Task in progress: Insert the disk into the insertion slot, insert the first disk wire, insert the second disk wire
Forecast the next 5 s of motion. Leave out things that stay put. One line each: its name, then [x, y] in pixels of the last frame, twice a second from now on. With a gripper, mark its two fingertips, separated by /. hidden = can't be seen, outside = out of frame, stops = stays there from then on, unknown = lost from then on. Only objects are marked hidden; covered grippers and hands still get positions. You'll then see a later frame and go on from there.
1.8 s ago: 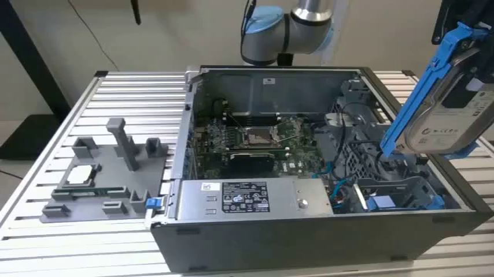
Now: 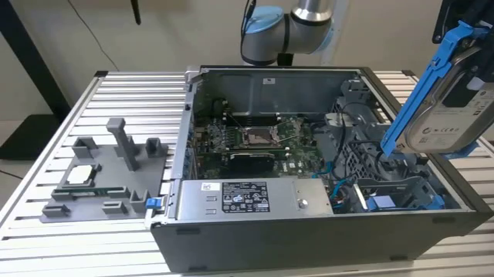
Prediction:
hard drive in blue caddy: [448, 99] [447, 100] [445, 102] [442, 106] [438, 111] [435, 115] [431, 118] [429, 122] [426, 126] [423, 129] [420, 134]
gripper: [442, 99]/[442, 99] [442, 99]/[442, 99] [439, 103]/[439, 103] [435, 109]/[435, 109] [430, 114]/[430, 114] [429, 115]/[429, 115] [429, 115]/[429, 115] [427, 117]/[427, 117] [424, 122]/[424, 122] [421, 127]/[421, 127] [418, 132]/[418, 132]

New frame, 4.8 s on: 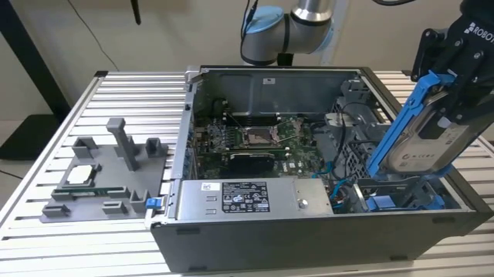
hard drive in blue caddy: [421, 132] [418, 137] [415, 142] [412, 148] [410, 152] [409, 154] [406, 157] [404, 162] [400, 170] [397, 179] [393, 187]
gripper: [419, 130]/[419, 130] [416, 136]/[416, 136] [414, 141]/[414, 141] [411, 146]/[411, 146] [409, 151]/[409, 151] [409, 152]/[409, 152] [407, 154]/[407, 154] [404, 157]/[404, 157] [401, 161]/[401, 161] [400, 164]/[400, 164] [389, 136]/[423, 184]

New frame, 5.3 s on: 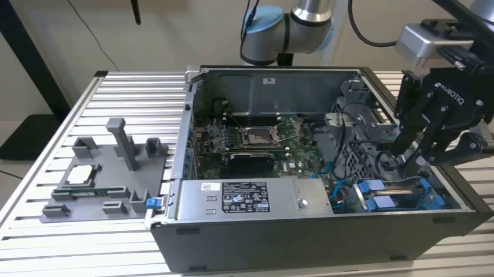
gripper: [391, 133]/[425, 181] [393, 127]/[428, 175] [389, 122]/[421, 168] [383, 117]/[413, 161] [378, 117]/[406, 160] [374, 120]/[399, 163] [374, 119]/[399, 162] [376, 117]/[401, 160] [378, 117]/[404, 160] [377, 118]/[402, 160] [384, 144]/[384, 144]

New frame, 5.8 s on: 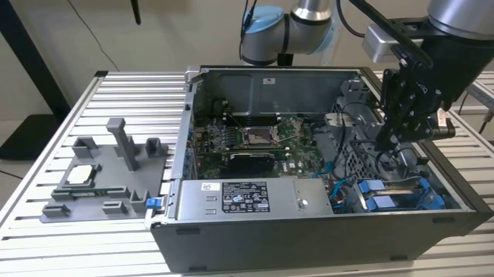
black disk cable: [370, 142] [371, 142] [371, 142] [375, 142] [379, 142] [384, 142] [388, 144] [391, 146] [393, 148] stops
gripper: [384, 145]/[384, 145] [385, 148]/[385, 148] [386, 148]/[386, 148] [392, 149]/[392, 149] [399, 151]/[399, 151] [405, 153]/[405, 153] [410, 159]/[410, 159] [412, 168]/[412, 168] [413, 172]/[413, 172] [412, 175]/[412, 175] [412, 177]/[412, 177]

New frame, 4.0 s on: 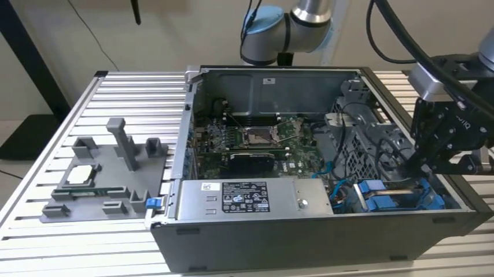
gripper: [413, 172]/[413, 172] [412, 175]/[412, 175] [412, 177]/[412, 177] [412, 178]/[412, 178] [412, 179]/[412, 179] [411, 180]/[411, 180] [409, 181]/[409, 181] [408, 184]/[408, 184] [408, 161]/[425, 189] [411, 140]/[442, 188] [414, 135]/[446, 182]

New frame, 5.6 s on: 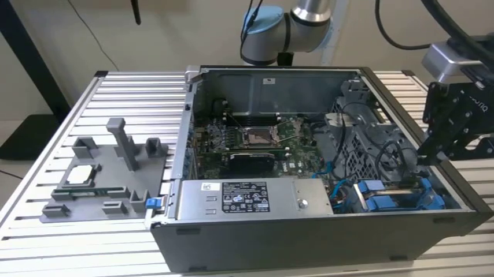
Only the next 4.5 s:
gripper: [417, 132]/[449, 178] [416, 132]/[447, 178] [414, 134]/[444, 180] [419, 155]/[419, 155] [423, 148]/[423, 148] [419, 145]/[419, 145] [408, 144]/[408, 144] [396, 144]/[396, 144] [392, 144]/[392, 144] [392, 144]/[392, 144]

